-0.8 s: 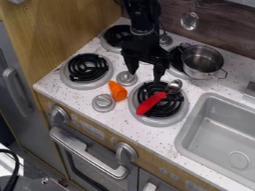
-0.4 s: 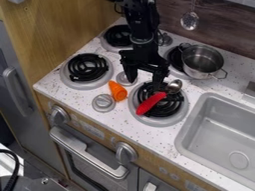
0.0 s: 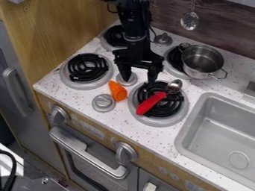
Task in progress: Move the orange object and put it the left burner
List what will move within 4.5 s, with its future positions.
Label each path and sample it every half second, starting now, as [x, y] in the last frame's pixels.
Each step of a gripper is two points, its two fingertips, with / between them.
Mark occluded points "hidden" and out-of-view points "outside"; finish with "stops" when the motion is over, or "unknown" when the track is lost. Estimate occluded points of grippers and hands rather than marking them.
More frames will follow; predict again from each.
orange toy carrot: [118, 91] [118, 91] [118, 91] [118, 91] [117, 92] [110, 79] [102, 65] [93, 63] [86, 69] [85, 69]
black robot gripper: [126, 81]/[151, 87] [116, 82]/[140, 84] [105, 83]/[129, 82] [104, 92]/[128, 91] [109, 93]/[125, 91] [104, 77]/[118, 77] [100, 61]/[111, 62] [92, 59]/[103, 60] [83, 65]/[100, 68] [79, 64]/[103, 69]

